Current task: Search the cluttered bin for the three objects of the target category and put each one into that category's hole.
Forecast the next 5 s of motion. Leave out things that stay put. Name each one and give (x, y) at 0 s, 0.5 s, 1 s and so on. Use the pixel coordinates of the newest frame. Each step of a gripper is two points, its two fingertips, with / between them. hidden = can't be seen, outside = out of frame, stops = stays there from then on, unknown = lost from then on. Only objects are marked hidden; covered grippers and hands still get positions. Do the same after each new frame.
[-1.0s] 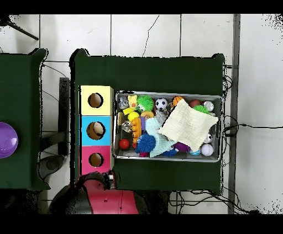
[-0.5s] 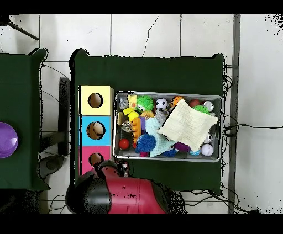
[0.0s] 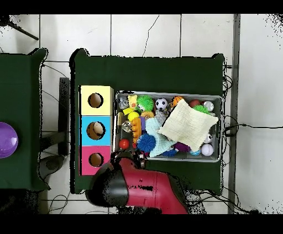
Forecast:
gripper: (129, 149)/(140, 148) (137, 134)/(147, 133) (142, 127)/(152, 126) (141, 128)/(151, 127) (142, 128)/(152, 128) (134, 126)/(143, 124) (134, 128)/(143, 127) (136, 125)/(146, 125) (126, 116)/(135, 115) (114, 118)/(123, 118) (117, 120)/(126, 121)

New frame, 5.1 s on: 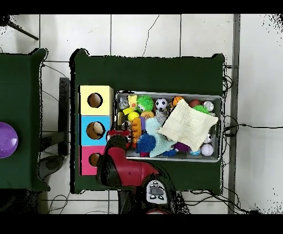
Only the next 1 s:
gripper: (118, 121)/(127, 121) (123, 119)/(132, 119) (127, 116)/(136, 117)

